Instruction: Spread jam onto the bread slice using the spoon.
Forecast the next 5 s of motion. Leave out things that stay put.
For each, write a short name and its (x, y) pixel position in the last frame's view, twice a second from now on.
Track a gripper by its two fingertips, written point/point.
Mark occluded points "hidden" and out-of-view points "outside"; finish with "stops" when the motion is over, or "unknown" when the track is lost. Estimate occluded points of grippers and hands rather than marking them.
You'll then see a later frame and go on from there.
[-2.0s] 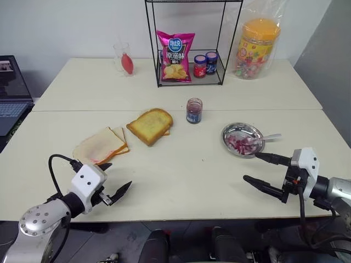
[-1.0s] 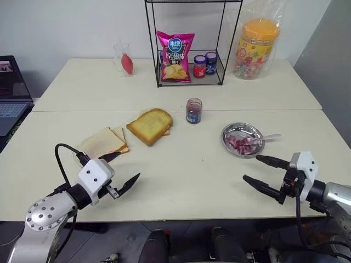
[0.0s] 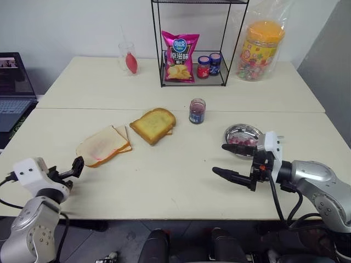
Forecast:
white bread slice: (100, 146) (100, 146) (100, 146) (100, 146) (99, 144) (99, 146) (99, 149) (98, 147) (111, 120) (177, 165) (184, 170)
left gripper: (55, 169)/(81, 158) (77, 160)/(87, 161) (94, 152)/(93, 163) (88, 154)/(89, 158) (88, 147)/(88, 151) (88, 152)/(88, 156) (89, 156)/(89, 159) (83, 153)/(83, 157) (98, 118)/(98, 122) (164, 156)/(163, 158) (169, 163)/(168, 166)
right gripper: (222, 146)/(212, 169) (214, 141)/(207, 167) (208, 136)/(203, 164) (207, 135)/(202, 163) (208, 129)/(202, 157) (210, 129)/(204, 157) (211, 131)/(205, 158) (212, 131)/(206, 158) (217, 136)/(211, 164) (230, 150)/(225, 178) (237, 156)/(228, 184)

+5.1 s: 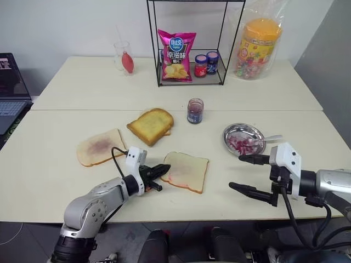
metal spoon: (261, 139) (261, 139) (261, 139) (261, 139) (260, 139) (259, 139) (258, 139) (256, 138) (258, 133) (235, 109) (209, 86)
left gripper: (171, 165)/(169, 168) (168, 165)/(166, 168) (158, 151)/(164, 162) (146, 134)/(162, 154) (162, 137)/(173, 164) (177, 141)/(184, 170) (192, 144)/(196, 176) (190, 142)/(194, 174) (184, 137)/(190, 167) (162, 125)/(175, 148) (143, 113)/(161, 132)
right gripper: (239, 158)/(229, 185) (238, 158)/(229, 185) (244, 153)/(233, 178) (251, 145)/(237, 169) (260, 135)/(248, 154) (264, 129)/(259, 145) (268, 122)/(270, 135) (269, 127)/(270, 134) (274, 121)/(274, 127) (249, 92)/(249, 98) (218, 66)/(219, 72)

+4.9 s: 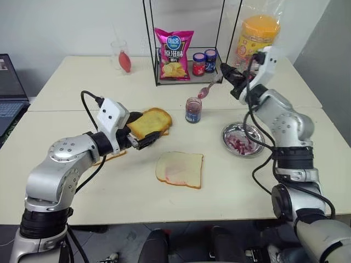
metal spoon: (211, 85) (200, 90) (195, 97) (194, 101) (195, 101) (197, 98) (198, 96) (199, 95) (201, 95) (203, 92) (201, 90)
right gripper: (222, 64)/(222, 71) (204, 72)/(206, 77) (195, 81)/(198, 86) (193, 86)/(196, 91) (197, 87)/(199, 93) (204, 84)/(205, 89) (206, 79)/(207, 85) (207, 81)/(207, 86) (210, 81)/(211, 87) (215, 79)/(216, 84) (215, 75)/(216, 80)

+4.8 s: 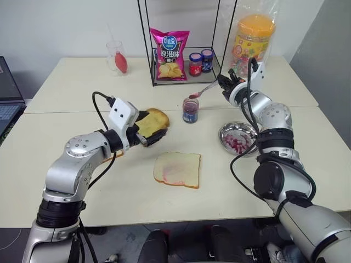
metal spoon: (205, 90) (196, 90) (185, 106) (181, 130) (179, 148) (180, 145) (179, 140) (182, 147) (185, 157) (185, 155) (189, 156)
left gripper: (150, 113)/(167, 129) (138, 119)/(155, 138) (129, 137)/(147, 158) (140, 151)/(155, 173) (150, 161)/(163, 186) (152, 158)/(164, 183) (149, 158)/(161, 182) (148, 157)/(159, 181) (147, 157)/(158, 181) (148, 157)/(159, 181) (150, 157)/(161, 182)
right gripper: (218, 76)/(219, 82) (210, 72)/(211, 79) (197, 86)/(199, 93) (185, 113)/(188, 118) (175, 134)/(179, 138) (174, 131)/(178, 135) (183, 122)/(185, 127) (189, 130)/(191, 135) (196, 142)/(197, 147) (196, 139)/(198, 145) (200, 140)/(201, 146)

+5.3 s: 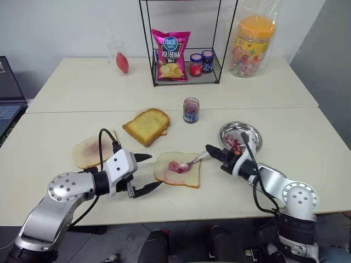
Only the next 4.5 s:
metal spoon: (194, 161) (193, 152) (188, 165) (206, 153) (225, 136) (245, 131) (255, 135) (259, 137) (257, 138) (254, 138)
left gripper: (152, 156)/(163, 181) (153, 156)/(163, 181) (153, 164)/(162, 190) (165, 154)/(174, 180) (180, 139)/(189, 166) (199, 133)/(208, 159) (213, 130)/(222, 155) (209, 127)/(218, 153) (183, 125)/(194, 149) (157, 123)/(169, 146)
right gripper: (206, 146)/(208, 151) (205, 136)/(207, 142) (200, 150)/(202, 155) (220, 138)/(221, 144) (240, 123)/(241, 129) (258, 119)/(260, 125) (265, 124)/(266, 130) (266, 124)/(266, 134) (269, 120)/(258, 132) (273, 116)/(250, 129)

